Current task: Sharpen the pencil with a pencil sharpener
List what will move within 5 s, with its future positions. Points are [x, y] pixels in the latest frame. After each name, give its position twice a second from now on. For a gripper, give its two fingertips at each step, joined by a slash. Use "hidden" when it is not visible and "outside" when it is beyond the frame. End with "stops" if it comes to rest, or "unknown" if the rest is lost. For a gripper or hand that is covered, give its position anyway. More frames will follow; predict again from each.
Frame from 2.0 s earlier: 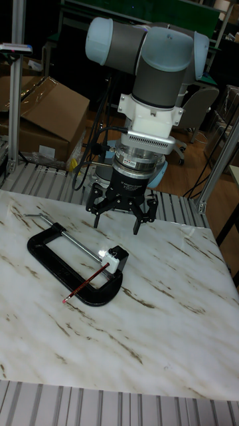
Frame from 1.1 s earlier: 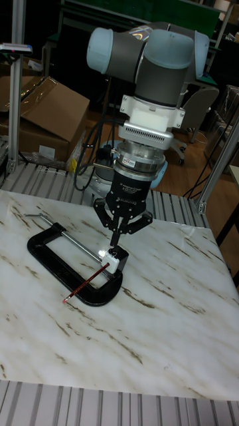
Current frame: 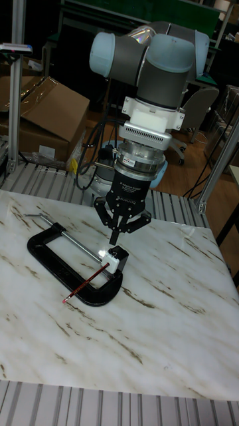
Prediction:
black two-finger gripper: [111, 244]/[114, 244] [110, 242]/[113, 243] [112, 242]/[115, 242] [112, 241]/[116, 242] [115, 242]/[118, 242] [118, 243]/[121, 244] [118, 249]/[122, 250] [115, 262]/[118, 263] [111, 273]/[114, 274] [109, 277]/[112, 277] [113, 268]/[117, 268]

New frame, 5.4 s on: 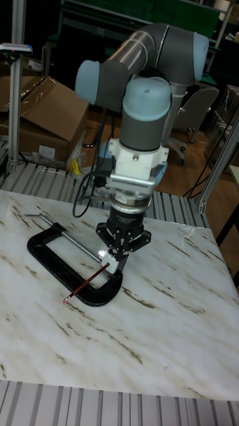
black two-finger gripper: [117, 260]/[120, 261] [122, 253]/[125, 254] [128, 245]/[131, 246] [129, 242]/[132, 243] [129, 240]/[132, 241] [129, 238]/[132, 238] [125, 239]/[131, 240] [122, 240]/[129, 242] [119, 241]/[126, 243] [117, 242]/[124, 245] [123, 246]/[129, 248]

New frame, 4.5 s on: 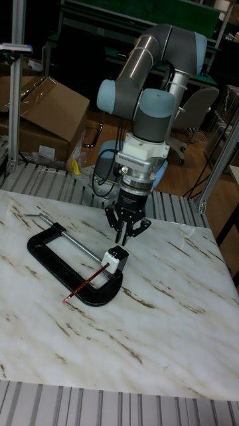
black two-finger gripper: [117, 242]/[124, 245] [123, 246]/[129, 248] [127, 248]/[133, 251] [126, 250]/[131, 252] [125, 251]/[128, 252] [125, 249]/[127, 250] [125, 246]/[128, 247] [123, 247]/[129, 249] [121, 247]/[130, 250] [121, 245]/[131, 249] [121, 242]/[131, 246]

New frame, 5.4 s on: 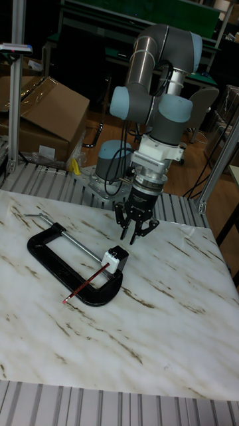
black two-finger gripper: [122, 239]/[131, 244] [119, 240]/[129, 245] [116, 242]/[127, 247] [112, 243]/[124, 248] [113, 244]/[125, 249] [114, 245]/[125, 250] [114, 245]/[126, 250] [113, 247]/[125, 252] [111, 250]/[122, 254] [110, 251]/[122, 256] [113, 250]/[125, 255]

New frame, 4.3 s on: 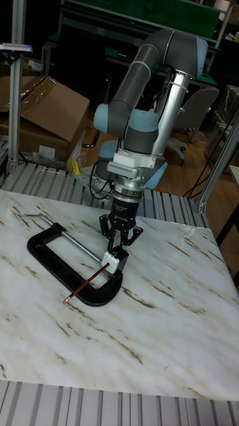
black two-finger gripper: [109, 251]/[121, 256] [112, 250]/[124, 255] [115, 250]/[126, 254] [117, 250]/[128, 254] [117, 253]/[128, 258] [116, 255]/[127, 259] [116, 256]/[125, 260] [116, 257]/[123, 260] [115, 257]/[121, 259] [116, 256]/[121, 258] [116, 254]/[121, 256]

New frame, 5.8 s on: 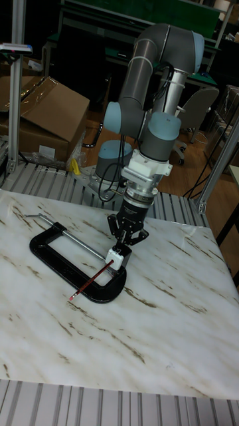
black and white pencil sharpener: [119, 256] [119, 256] [119, 256] [119, 256] [119, 256] [119, 256] [120, 257] [120, 259] [120, 261] stops
red pencil: [91, 280] [91, 281] [91, 281] [91, 281] [91, 281] [91, 281] [91, 282] [90, 284] stops
black two-finger gripper: [117, 247]/[122, 250] [117, 245]/[122, 247] [117, 242]/[122, 245] [118, 241]/[124, 243] [121, 240]/[127, 243] [124, 241]/[130, 244] [131, 246]/[136, 249] [137, 251]/[142, 254] [137, 256]/[143, 258] [137, 261]/[143, 264] [137, 267]/[143, 269]

